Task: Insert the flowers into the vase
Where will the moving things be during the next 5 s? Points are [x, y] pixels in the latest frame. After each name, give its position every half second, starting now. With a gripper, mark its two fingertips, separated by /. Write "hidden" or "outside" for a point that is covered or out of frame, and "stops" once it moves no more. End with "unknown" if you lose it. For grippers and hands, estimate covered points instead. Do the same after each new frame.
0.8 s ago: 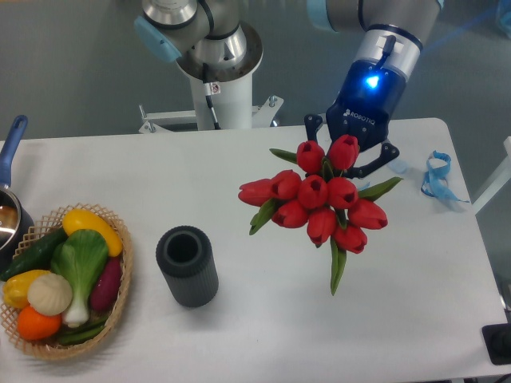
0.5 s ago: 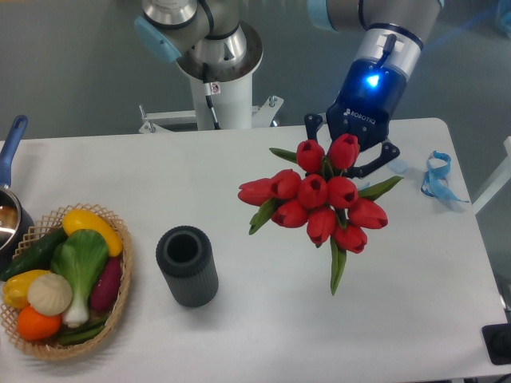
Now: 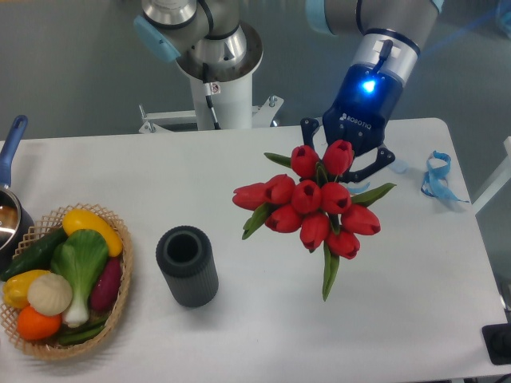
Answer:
red tulip bouquet: [313, 208] [263, 226] [182, 176] [153, 152] [134, 164] [140, 201] [158, 221] [170, 235] [172, 245] [170, 254] [169, 255]
gripper: [323, 205]/[314, 201] [288, 225]/[280, 220] [209, 209]/[203, 202] [170, 190]/[165, 183] [152, 200]/[148, 193] [153, 223]/[149, 216] [166, 245]/[161, 237] [183, 249]/[176, 239] [196, 259]/[173, 225] [218, 252]/[187, 213] [317, 206]/[272, 182]

